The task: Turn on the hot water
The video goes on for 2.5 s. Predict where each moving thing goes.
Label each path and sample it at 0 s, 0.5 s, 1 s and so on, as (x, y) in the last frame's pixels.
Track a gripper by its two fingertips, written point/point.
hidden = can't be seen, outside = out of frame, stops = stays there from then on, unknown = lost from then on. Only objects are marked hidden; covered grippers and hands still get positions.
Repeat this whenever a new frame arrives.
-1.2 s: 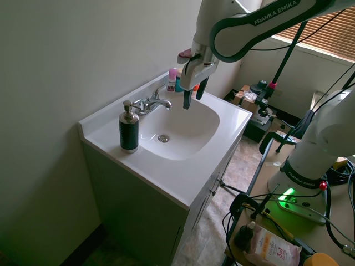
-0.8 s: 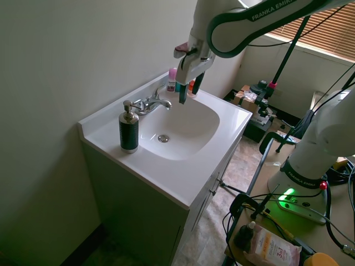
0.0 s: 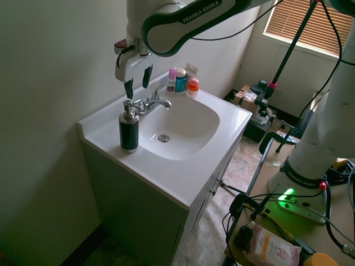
white robot gripper with dark fingers: (130, 99)/(145, 88) (124, 101)/(139, 91) (121, 103)/(136, 92) (117, 107)/(132, 95) (120, 115)/(134, 103) (121, 122)/(135, 110)

